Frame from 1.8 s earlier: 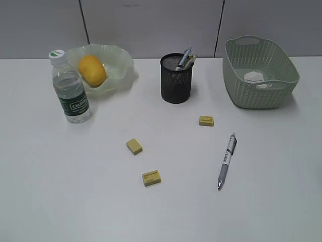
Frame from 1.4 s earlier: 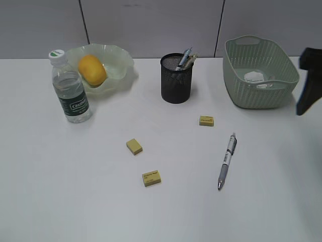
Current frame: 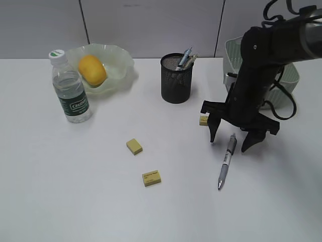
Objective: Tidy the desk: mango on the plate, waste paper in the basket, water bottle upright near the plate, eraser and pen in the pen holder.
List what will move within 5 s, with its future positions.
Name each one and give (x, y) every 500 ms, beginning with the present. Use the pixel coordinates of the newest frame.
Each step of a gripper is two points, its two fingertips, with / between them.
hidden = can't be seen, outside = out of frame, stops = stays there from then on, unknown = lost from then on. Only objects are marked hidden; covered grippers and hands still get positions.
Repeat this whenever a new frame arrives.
grey and white pen: (227, 161) (227, 161) (227, 162) (227, 163) (232, 167) (236, 154) (227, 121) (216, 87) (205, 55) (188, 32) (177, 22)
robot's right gripper: (214, 139)/(242, 148) (217, 146)/(244, 154) (222, 147)/(237, 151) (224, 147)/(231, 148) (223, 149)/(230, 149) (225, 138)/(232, 137) (222, 132)/(229, 132) (211, 89)/(218, 89) (200, 34)/(207, 35) (178, 10)/(184, 10) (176, 1)/(182, 1)

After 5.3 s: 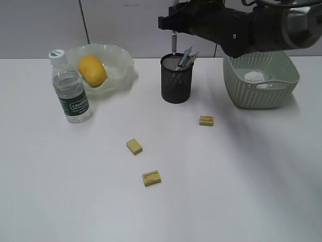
grey and white pen: (175, 28) (174, 35) (174, 43) (174, 54) (172, 72) stops
robot's right gripper: (174, 12)/(180, 12) (174, 18)/(180, 17) (173, 30)/(179, 29) (173, 41)/(180, 39) (169, 51)/(188, 48) (182, 29)/(201, 27) (216, 48)/(234, 45) (279, 46)/(299, 46) (302, 74)/outside outside outside

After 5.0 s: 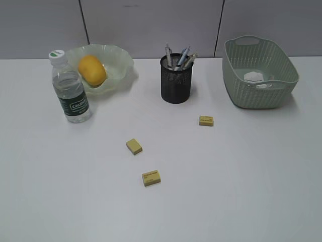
robot's left gripper: outside outside outside outside outside outside/(3, 168) (79, 133)/(93, 149) (126, 124)/(137, 138) (130, 133)/(141, 146) (130, 137)/(140, 150) (131, 141)/(137, 149)

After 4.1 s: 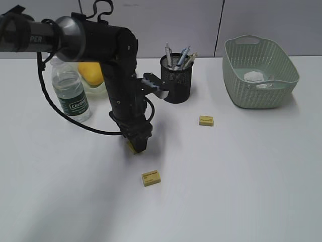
robot's left gripper: (130, 135)/(141, 148) (130, 138)/(139, 149) (131, 141)/(137, 149) (134, 120)/(141, 128) (168, 38)/(178, 45) (172, 12)/(184, 15) (172, 36)/(183, 38) (173, 36)/(184, 38) (171, 45)/(186, 47) (172, 43)/(188, 46) (172, 33)/(189, 37)

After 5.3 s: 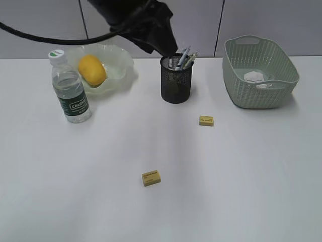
robot's left gripper: (152, 47)/(169, 51) (34, 20)/(56, 22) outside outside outside stops

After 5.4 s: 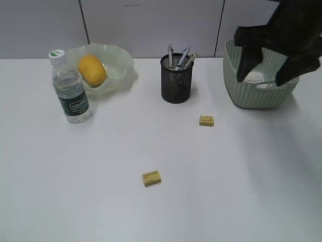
printed yellow eraser: (206, 120) (206, 120) (206, 120) (206, 120) (206, 120) (206, 120) (206, 120) (206, 121) (207, 121) (207, 121) (209, 113)
robot's right gripper: (241, 77)/(277, 81) (202, 89)/(230, 92) (197, 109)/(223, 111) (194, 109)/(219, 111) (193, 112)/(218, 115) (194, 116)/(218, 119) (195, 119)/(218, 121) (195, 119)/(218, 121) (197, 122)/(218, 124) (201, 123)/(213, 124) (202, 116)/(215, 117)

